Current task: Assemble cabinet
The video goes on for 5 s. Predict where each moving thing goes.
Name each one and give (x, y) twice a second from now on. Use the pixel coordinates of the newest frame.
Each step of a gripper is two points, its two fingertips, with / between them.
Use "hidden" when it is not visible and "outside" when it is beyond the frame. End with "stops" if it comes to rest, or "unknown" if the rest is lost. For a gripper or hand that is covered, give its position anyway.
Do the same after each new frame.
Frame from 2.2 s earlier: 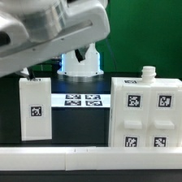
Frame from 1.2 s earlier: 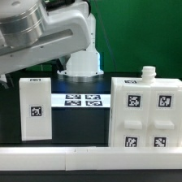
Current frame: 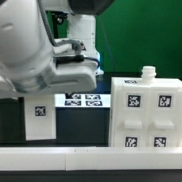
white rectangular cabinet top: (40, 108) (41, 108) (43, 107) (47, 98) (48, 76) (51, 56) (69, 44) (97, 37) (122, 34) (135, 43) (148, 53)
gripper: (21, 99)/(62, 96) (24, 102)/(64, 97) (26, 106)/(65, 101) (33, 105)/(60, 102) (29, 73)/(57, 68) (27, 54)/(56, 50) (66, 41)/(98, 38) (66, 39)/(99, 40) (95, 47)/(128, 49) (118, 53)/(151, 54) (137, 65)/(168, 62)

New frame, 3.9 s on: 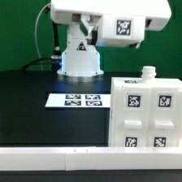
white rectangular cabinet top: (119, 32) (132, 41) (145, 51) (155, 60) (151, 66) stops
gripper: (94, 45)/(128, 48) (109, 51)/(142, 52) (138, 62)/(169, 60) (131, 69)/(163, 67) (130, 74)/(160, 72) (128, 75)/(164, 74) (125, 72)/(169, 69) (130, 57)/(174, 50) (127, 57)/(171, 48) (127, 55)/(173, 47) (125, 70)/(170, 64)

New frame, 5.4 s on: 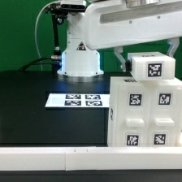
white rectangular cabinet top: (152, 66) (151, 66) (147, 62) (147, 64) (148, 65) (147, 65) (146, 65) stops
white cabinet body with doors: (146, 114) (146, 114) (146, 112) (145, 112) (144, 110) stops
gripper: (130, 70)/(164, 66) (131, 70)/(163, 66) (138, 70)/(167, 68) (143, 69)/(166, 69) (154, 68)/(158, 72) (155, 67)/(158, 73) (152, 46)/(177, 43) (143, 45)/outside (137, 54)/outside (139, 54)/(174, 47) (147, 61)/(164, 54)

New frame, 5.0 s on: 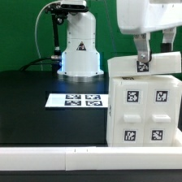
white rectangular cabinet top: (144, 65) (144, 65) (149, 64) (154, 63) (153, 63) (149, 65) (145, 66) stops
white cabinet body with doors: (144, 111) (144, 111) (145, 109) (146, 108) (147, 107) (145, 109) (144, 110) stops
gripper: (147, 61)/(164, 54) (142, 69)/(161, 61) (141, 67)/(164, 62) (137, 65)/(169, 63) (139, 64)/(172, 63) (133, 66)/(156, 67) (131, 67)/(160, 68) (127, 51)/(167, 51) (128, 51)/(174, 49) (135, 54)/(178, 49) (151, 56)/(163, 51)

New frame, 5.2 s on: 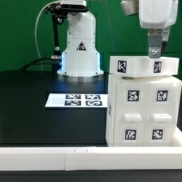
white rectangular cabinet top: (144, 66) (144, 66) (143, 66) (142, 65) (141, 65) (141, 66) (141, 66) (141, 66) (140, 66) (138, 65) (139, 67)
white cabinet body with doors: (144, 110) (143, 111) (142, 111) (140, 111) (140, 111) (140, 111) (139, 112) (139, 112) (136, 111) (135, 110) (137, 109)
gripper: (156, 57)/(160, 51) (160, 60)/(137, 54) (162, 64)/(133, 57) (150, 57)/(144, 56) (150, 57)/(145, 56) (148, 57)/(143, 56) (154, 60)/(129, 55) (150, 70)/(126, 61) (146, 71)/(130, 64) (138, 70)/(136, 64) (127, 74)/(146, 70)

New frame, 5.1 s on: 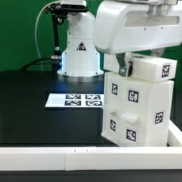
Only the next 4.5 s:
white rectangular cabinet top: (140, 67) (145, 67) (147, 68) (150, 68) (153, 68) stops
white cabinet body with doors: (138, 109) (142, 110) (144, 110) (149, 110) (153, 110) stops
gripper: (127, 75)/(148, 71) (129, 76)/(155, 74) (129, 74)/(159, 75) (134, 75)/(163, 76) (142, 74)/(166, 77) (136, 63)/(176, 63) (134, 52)/(180, 46) (151, 48)/outside (151, 53)/(175, 49) (161, 52)/(162, 50)

